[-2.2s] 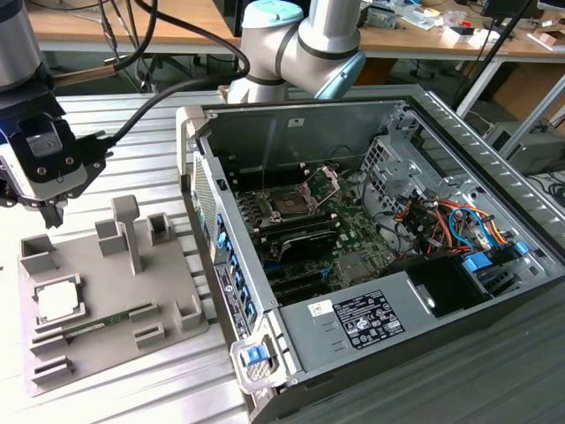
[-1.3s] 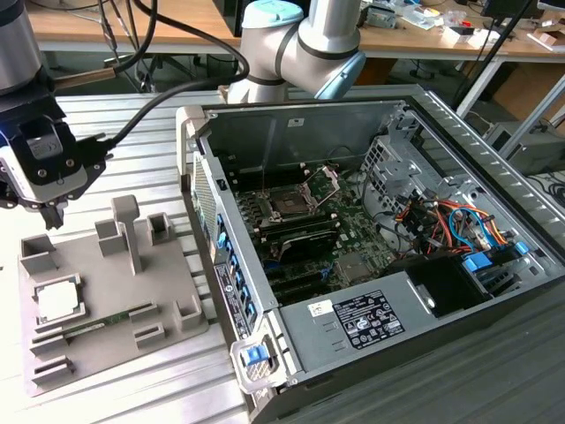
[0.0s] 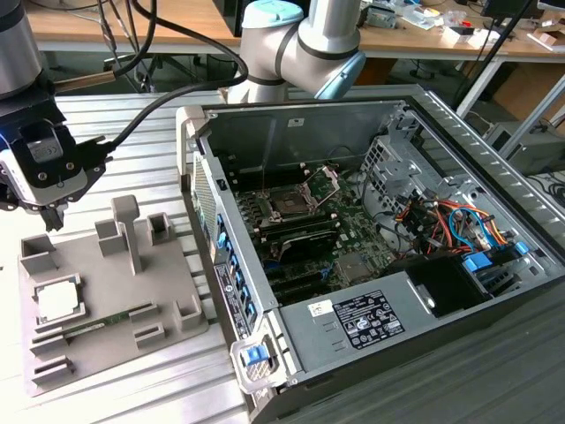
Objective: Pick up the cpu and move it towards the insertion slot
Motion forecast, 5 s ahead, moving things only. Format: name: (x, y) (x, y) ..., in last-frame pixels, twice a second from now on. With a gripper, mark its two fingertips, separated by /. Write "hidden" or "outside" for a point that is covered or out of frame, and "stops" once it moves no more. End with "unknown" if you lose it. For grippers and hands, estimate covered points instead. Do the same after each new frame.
gripper: (55, 221)/(54, 221) (54, 222)/(54, 222) (54, 223)/(54, 223) (54, 224)/(53, 224) (53, 225)/(53, 225) (52, 226)/(51, 226) (50, 229)/(50, 229) stops

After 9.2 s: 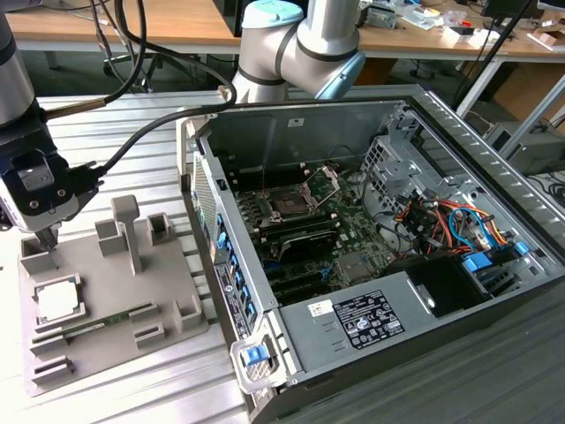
gripper: (49, 239)/(48, 239) (49, 239)/(49, 239) (49, 240)/(49, 240) (49, 242)/(49, 242) (49, 243)/(48, 243) (48, 244)/(48, 244) (48, 246)/(47, 246) (47, 248)/(46, 248) stops

